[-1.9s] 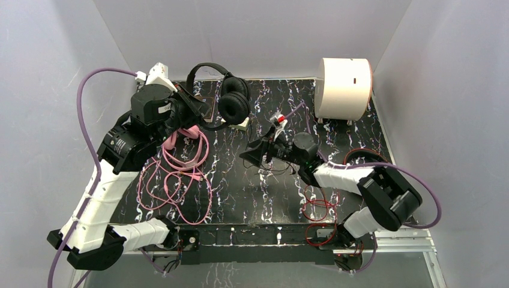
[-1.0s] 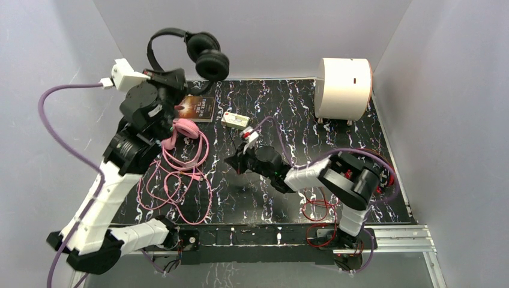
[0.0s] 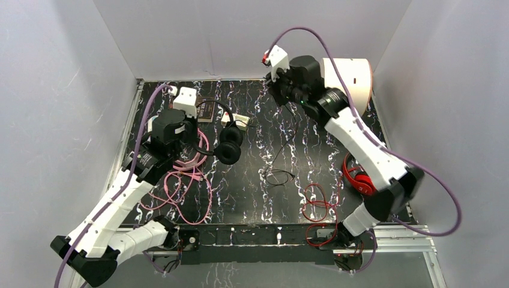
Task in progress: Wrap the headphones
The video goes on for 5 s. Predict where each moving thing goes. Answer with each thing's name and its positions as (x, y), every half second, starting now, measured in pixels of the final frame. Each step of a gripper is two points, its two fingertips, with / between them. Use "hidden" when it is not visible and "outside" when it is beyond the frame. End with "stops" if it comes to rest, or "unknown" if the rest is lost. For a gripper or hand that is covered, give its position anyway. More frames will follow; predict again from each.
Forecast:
black headphones: (221, 137) (229, 90) (224, 78) (236, 128) (231, 144) (237, 137) (237, 92) (251, 109) (251, 143) (247, 147) (250, 126)
robot's left gripper: (195, 120)/(195, 120) (216, 105)/(216, 104) (195, 89)/(195, 89) (209, 122)/(209, 122) (211, 133)/(211, 133) (222, 128)/(222, 128) (212, 90)/(212, 90) (217, 100)/(217, 100) (222, 127)/(223, 127) (229, 134)/(229, 134) (242, 125)/(242, 124)
robot's right gripper: (268, 91)/(268, 91) (266, 157)/(266, 157) (244, 188)/(244, 188) (236, 136)/(236, 136) (266, 91)/(266, 91) (266, 131)/(266, 131) (237, 165)/(237, 165) (252, 151)/(252, 151) (257, 129)/(257, 129) (276, 124)/(278, 122) (240, 127)/(242, 125)

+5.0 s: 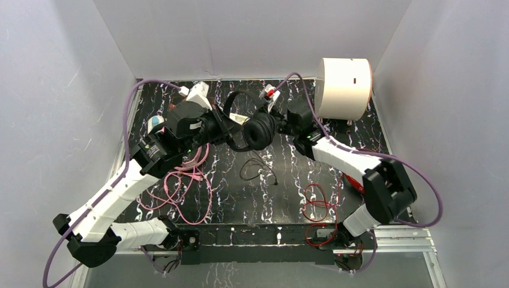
black headphones: (251, 125) (248, 101) (247, 82) (243, 74) (235, 104) (235, 137) (242, 136) (249, 108) (245, 85) (245, 80) (244, 80)
robot's left gripper: (242, 127)/(242, 127) (240, 111)/(240, 111) (234, 92)/(234, 92) (200, 72)/(200, 71) (207, 108)/(207, 108) (209, 126)/(209, 126) (226, 124)/(226, 124) (239, 104)/(240, 104) (237, 88)/(238, 88) (235, 84)/(235, 84) (234, 85)/(234, 85)
robot's right gripper: (241, 126)/(243, 124) (235, 128)/(239, 122) (231, 135)/(232, 134) (242, 185)/(242, 185) (252, 149)/(252, 149) (269, 116)/(269, 116) (261, 125)/(262, 124) (242, 139)/(244, 137) (252, 143)/(258, 137) (262, 134)/(274, 128) (272, 139)/(280, 122)

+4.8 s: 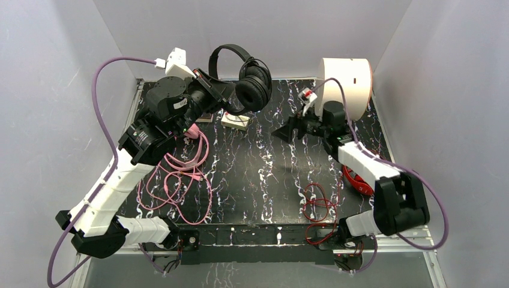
black headphones: (243, 80) (247, 80) (244, 82) (237, 88) (237, 122) (242, 145) (242, 140) (235, 112) (245, 127) (245, 142) (245, 157)
robot's left gripper: (234, 85)/(234, 85) (238, 84)/(238, 84) (225, 74)/(225, 74) (198, 81)/(198, 81) (206, 122)/(206, 122) (209, 133)/(209, 133) (230, 129)/(230, 129) (209, 104)/(209, 104) (211, 126)/(211, 126) (225, 142)/(226, 142) (231, 151)/(231, 151)
robot's right gripper: (271, 132)/(283, 123) (267, 135)/(271, 126) (255, 155)/(255, 155) (264, 189)/(264, 189) (265, 128)/(265, 128) (281, 102)/(281, 102) (269, 137)/(269, 137) (243, 180)/(243, 180) (248, 166)/(249, 165) (259, 148)/(260, 146) (264, 159)/(265, 157)

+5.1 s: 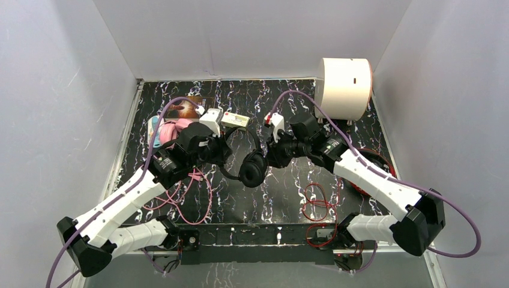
black headphones: (245, 161) (251, 154) (263, 148) (279, 132) (280, 125) (278, 121) stops
pink headphones: (182, 143) (182, 143) (182, 143) (182, 143) (182, 143) (182, 143) (182, 143) (182, 143) (200, 154) (222, 167) (244, 169)
robot's left gripper: (232, 151)/(232, 151) (227, 153)/(228, 153) (244, 145)/(244, 145) (257, 127)/(257, 127) (253, 118)/(262, 119) (245, 116)/(265, 120) (186, 130)/(209, 127) (185, 158)/(205, 154) (210, 163)/(217, 163) (245, 192)/(247, 195) (246, 194)/(247, 197)
robot's right gripper: (263, 163)/(264, 161) (282, 160)/(300, 153) (290, 155)/(310, 147) (290, 154)/(310, 146) (290, 153)/(310, 144) (289, 153)/(309, 143) (289, 155)/(308, 143) (286, 158)/(305, 145) (283, 159)/(302, 146) (286, 157)/(306, 145) (288, 154)/(309, 142)

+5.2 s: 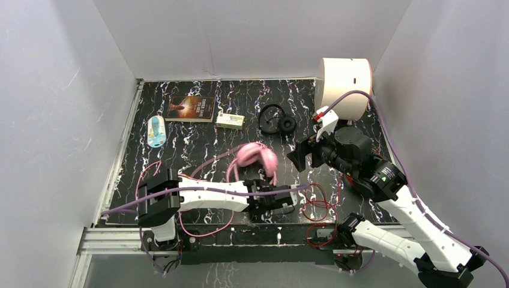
pink headphones: (254, 166) (267, 172) (268, 173) (268, 173) (265, 171) (253, 164) (243, 161) (246, 170) (251, 173) (253, 173) (241, 153)
robot's left gripper: (253, 196)/(254, 199) (237, 179)/(254, 197) (239, 185)/(260, 174) (230, 191)/(244, 183) (239, 183)/(240, 183) (219, 146)/(220, 146) (208, 134)/(209, 135) (213, 146)/(214, 146) (210, 152)/(218, 155) (210, 152)/(221, 156) (214, 149)/(214, 149)
robot's right gripper: (288, 154)/(308, 142) (290, 153)/(311, 142) (292, 154)/(313, 142) (294, 154)/(315, 142) (293, 155)/(314, 142) (294, 153)/(316, 141) (259, 137)/(275, 117) (237, 150)/(246, 138) (244, 150)/(245, 149) (247, 146)/(247, 145) (246, 145)/(257, 129)

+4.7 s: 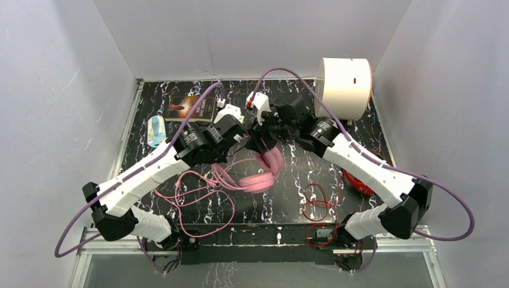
pink headphones: (250, 166) (232, 139) (252, 61) (260, 49) (254, 88) (242, 52) (216, 65) (204, 90) (224, 127) (235, 129) (246, 130)
robot's left gripper: (216, 150)/(216, 151) (199, 133)/(200, 133) (220, 67)/(220, 67) (233, 53)/(233, 53) (235, 78)/(236, 79) (222, 56)/(222, 55) (161, 69)/(162, 68) (163, 91)/(164, 91) (191, 123)/(191, 124) (204, 135)/(205, 135) (222, 129)/(222, 130)
robot's right gripper: (246, 147)/(254, 135) (292, 90)/(315, 82) (259, 141)/(270, 130) (248, 137)/(255, 126) (270, 109)/(270, 109) (219, 151)/(219, 151) (213, 185)/(213, 185) (235, 174)/(235, 174) (252, 105)/(252, 105) (257, 108)/(257, 108) (245, 119)/(249, 113)

